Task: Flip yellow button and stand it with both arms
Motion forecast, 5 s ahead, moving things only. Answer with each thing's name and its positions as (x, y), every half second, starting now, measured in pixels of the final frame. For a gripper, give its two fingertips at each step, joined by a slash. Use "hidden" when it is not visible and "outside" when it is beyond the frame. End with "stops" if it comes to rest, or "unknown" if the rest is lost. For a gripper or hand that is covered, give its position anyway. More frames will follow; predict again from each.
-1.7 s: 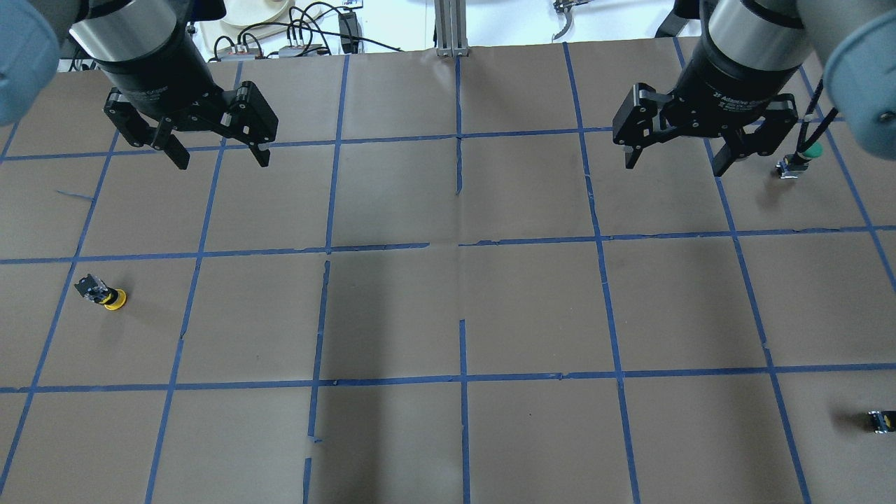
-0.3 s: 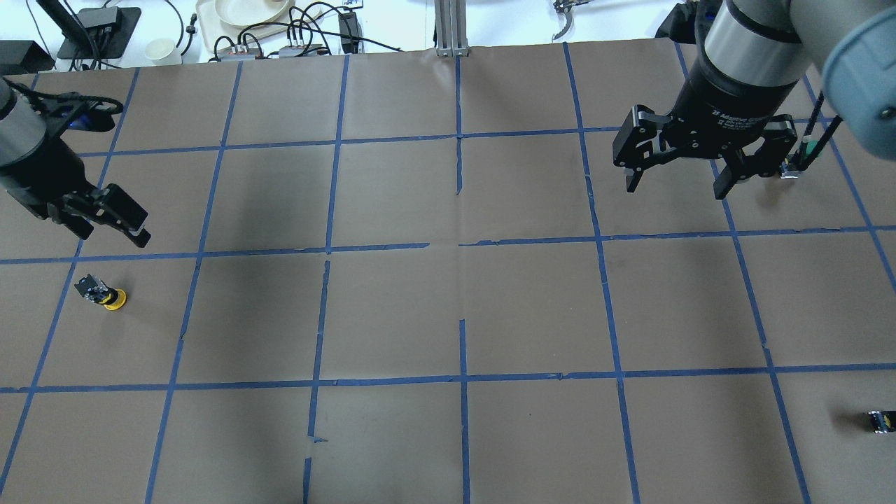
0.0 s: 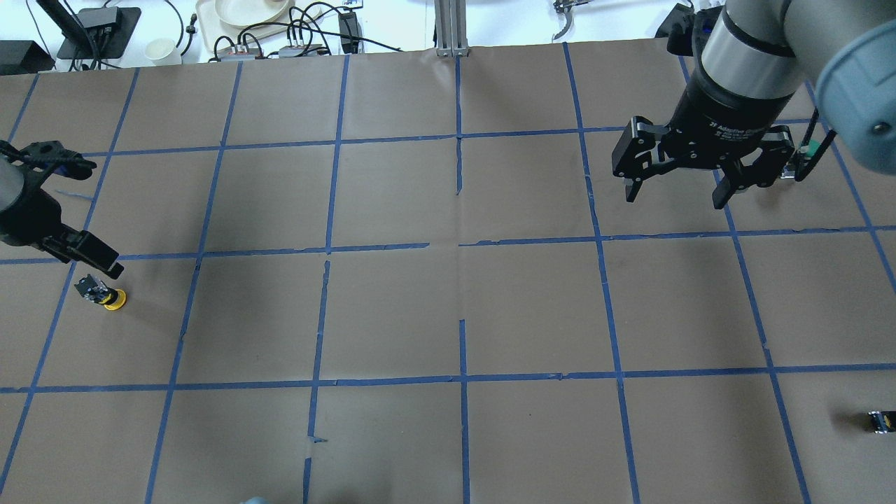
yellow push button: (101, 293) (101, 293) (101, 293) (102, 290) (103, 287) (165, 264) (257, 231) (384, 179) (429, 128) (473, 78) (483, 66)
robot's left gripper: (71, 256)/(118, 270) (66, 262)/(96, 292) (78, 264)/(96, 299) (84, 269)/(99, 302) (91, 278)/(99, 293) (111, 248)/(121, 262) (238, 223)/(251, 225) (371, 176)/(383, 162) (442, 109)/(446, 80) (464, 79)/(464, 44) (465, 79)/(464, 44)
robot's right gripper: (633, 196)/(713, 203) (633, 199)/(713, 206) (633, 199)/(713, 206) (632, 202)/(712, 208) (632, 202)/(712, 209) (631, 206)/(710, 213) (632, 194)/(709, 208) (616, 126)/(667, 180) (584, 64)/(612, 139) (548, 45)/(570, 131) (523, 26)/(539, 119)

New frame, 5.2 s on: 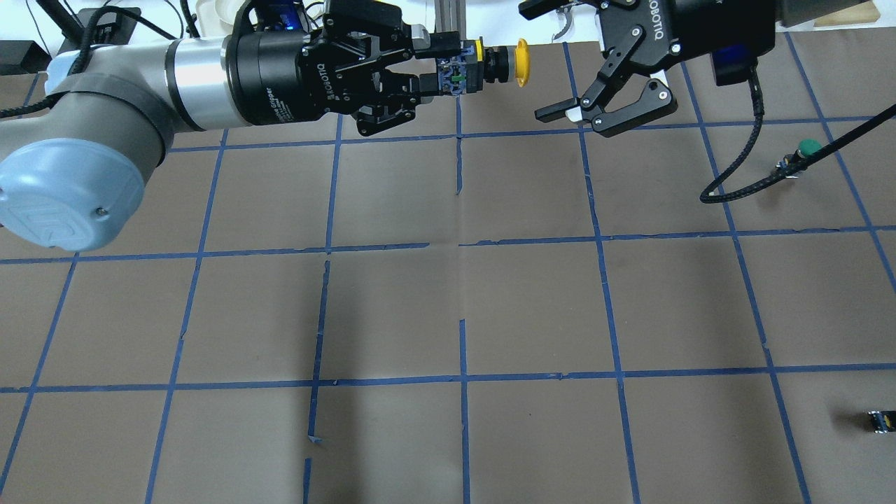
yellow push button: (483, 66) (483, 67) (483, 69) (483, 71) (482, 72) (482, 72) (509, 87) (613, 138) (720, 221) (805, 265) (850, 273)
robot's left gripper: (465, 79)/(464, 45) (465, 82)/(465, 47) (465, 83)/(464, 49) (465, 83)/(465, 49) (465, 86)/(465, 52) (462, 93)/(462, 45) (432, 120)/(438, 51) (362, 173)/(397, 135) (258, 189)/(318, 181) (191, 162)/(265, 167) (199, 162)/(272, 159)
robot's right gripper: (520, 19)/(535, 115) (512, 30)/(525, 124) (507, 42)/(518, 129) (501, 44)/(509, 120) (495, 62)/(499, 103) (496, 60)/(500, 101) (524, 72)/(531, 111) (626, 117)/(641, 148) (719, 204)/(745, 217) (806, 250)/(829, 247) (858, 270)/(871, 254)

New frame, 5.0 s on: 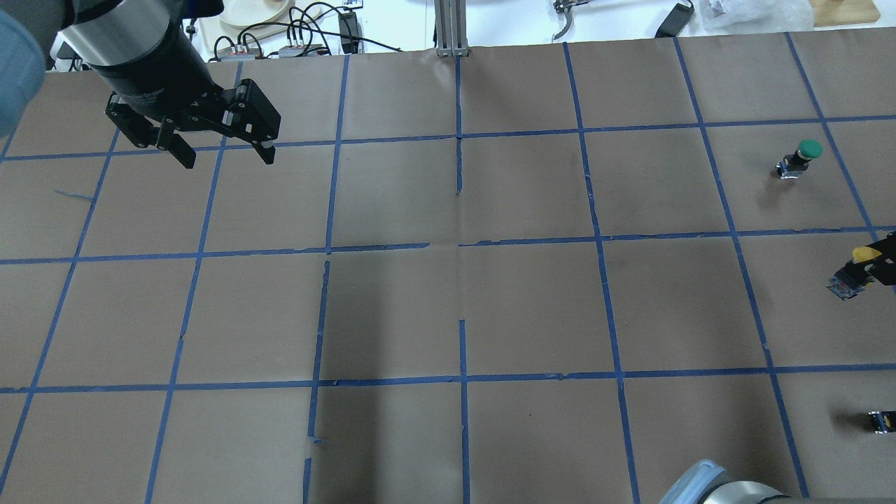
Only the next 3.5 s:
robot's left gripper: (197, 162)/(269, 158) (176, 167)/(247, 156) (187, 170)/(258, 160) (189, 170)/(260, 161) (189, 171)/(260, 162) (189, 168)/(260, 159) (184, 167)/(256, 158) (182, 166)/(254, 156)
robot's right gripper: (859, 270)/(871, 254) (856, 273)/(861, 253) (843, 272)/(846, 251) (847, 274)/(856, 234) (874, 248)/outside (814, 210)/(872, 195) (726, 186)/(796, 193) (646, 190)/(721, 198)

